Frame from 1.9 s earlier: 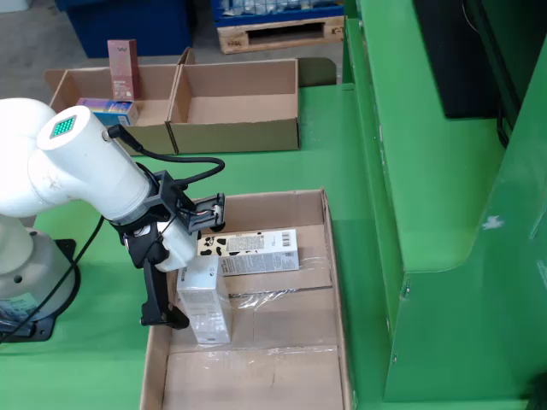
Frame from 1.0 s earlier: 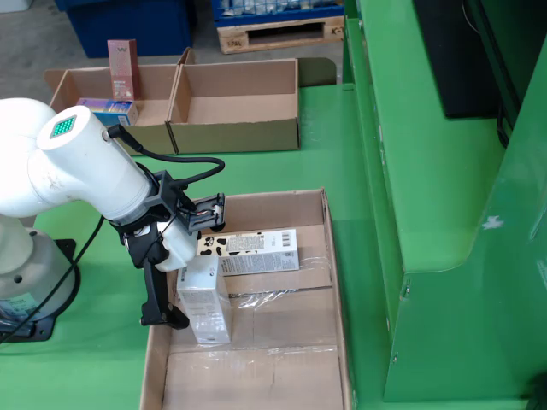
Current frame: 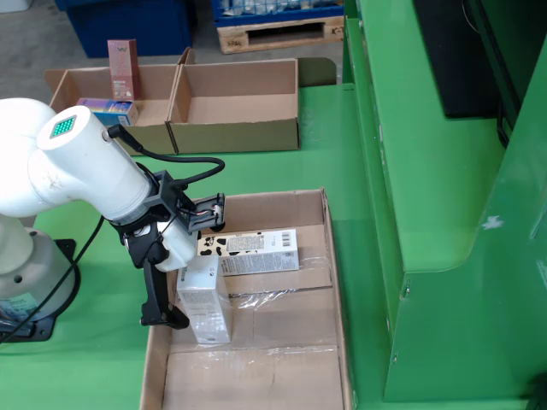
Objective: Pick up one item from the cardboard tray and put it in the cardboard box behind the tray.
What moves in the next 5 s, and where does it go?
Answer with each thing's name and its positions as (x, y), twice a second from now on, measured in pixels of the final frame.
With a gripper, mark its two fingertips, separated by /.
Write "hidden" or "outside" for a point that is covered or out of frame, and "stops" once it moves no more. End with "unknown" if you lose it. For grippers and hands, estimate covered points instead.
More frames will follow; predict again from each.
robot's right gripper: (196, 238)/(188, 316) (196, 238)/(188, 316) (196, 238)/(188, 316) (196, 238)/(188, 316) (196, 238)/(188, 316) (202, 245)/(194, 322) (202, 251)/(195, 328) (202, 251)/(195, 328) (202, 252)/(195, 328) (206, 266)/(201, 321) (208, 280)/(205, 311)

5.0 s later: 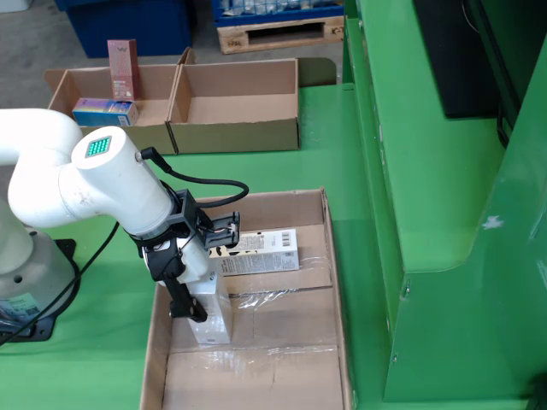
white plastic-wrapped carton: (205, 302) (205, 302) (205, 302) (205, 302) (205, 302) (205, 302) (205, 290) (205, 278) (204, 266) (196, 252) (191, 242)
robot's right gripper: (208, 280)/(205, 311) (208, 279)/(206, 310) (208, 279)/(206, 310) (208, 280)/(206, 310) (208, 280)/(206, 310) (208, 280)/(206, 310) (208, 280)/(206, 310) (208, 262)/(206, 292) (200, 239)/(198, 269) (191, 223)/(188, 252) (184, 214)/(182, 243)

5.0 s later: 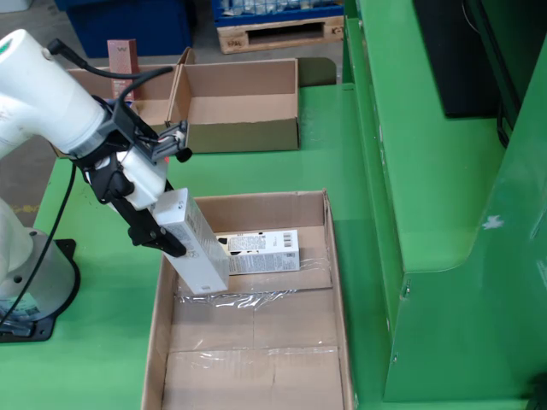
white plastic-wrapped carton: (191, 242) (198, 230) (200, 214) (200, 214) (201, 213) (200, 209) (195, 186) (190, 160) (181, 134) (170, 112) (149, 89)
robot's right gripper: (184, 214)/(182, 243) (190, 201)/(188, 230) (191, 188)/(190, 217) (190, 187)/(190, 216) (190, 187)/(190, 216) (192, 184)/(192, 213) (185, 163)/(190, 189) (175, 136)/(184, 159) (164, 114)/(175, 134) (148, 97)/(162, 114) (128, 78)/(145, 92)

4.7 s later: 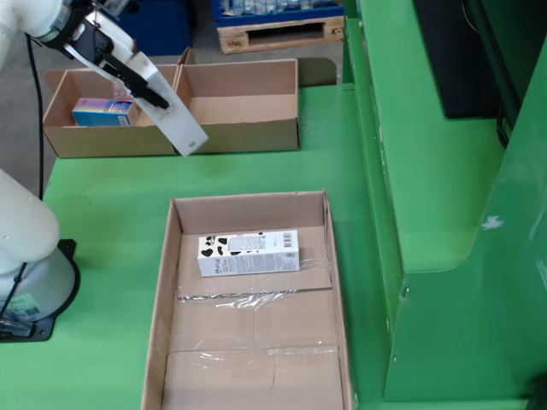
white plastic-wrapped carton: (165, 104) (138, 79) (111, 54) (138, 90) (162, 52) (168, 47) (173, 43) (176, 43) (180, 43) (200, 42) (221, 33)
robot's right gripper: (141, 90)/(156, 105) (119, 70)/(137, 83) (91, 50)/(113, 59) (117, 74)/(138, 82) (142, 43)/(163, 52) (152, 32)/(173, 42) (152, 32)/(173, 42) (152, 32)/(173, 42) (159, 34)/(180, 44) (190, 39)/(210, 49) (204, 16)/(224, 25)

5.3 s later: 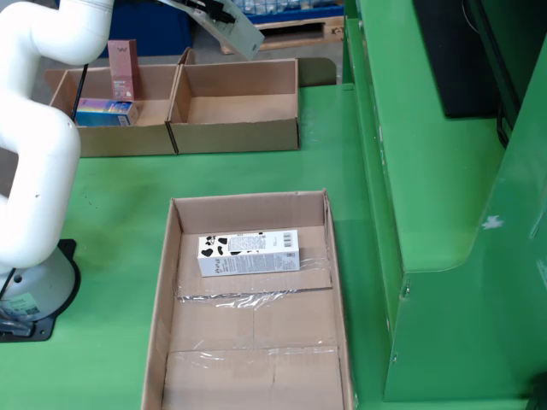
white plastic-wrapped carton: (223, 21) (223, 21) (222, 26) (215, 48) (203, 77) (197, 95) (197, 95) (197, 95) (196, 95) (185, 108) (193, 108)
robot's right gripper: (204, 11)/(225, 20) (204, 11)/(225, 20) (204, 11)/(225, 20) (198, 37)/(218, 48) (183, 70)/(204, 83) (180, 81)/(200, 93) (180, 81)/(200, 93) (180, 81)/(200, 93) (172, 75)/(206, 96) (163, 67)/(212, 97) (162, 66)/(213, 97)

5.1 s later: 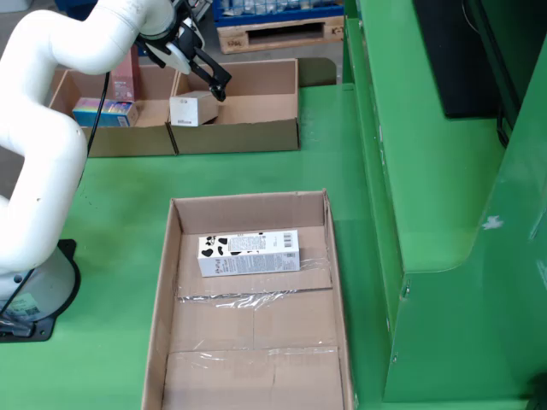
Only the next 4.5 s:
robot's right gripper: (162, 66)/(213, 97) (162, 66)/(213, 97) (162, 66)/(213, 97) (162, 66)/(213, 97) (178, 68)/(225, 106) (203, 117)/(239, 167) (206, 152)/(235, 213) (195, 164)/(218, 236) (176, 193)/(182, 276) (172, 182)/(181, 266)

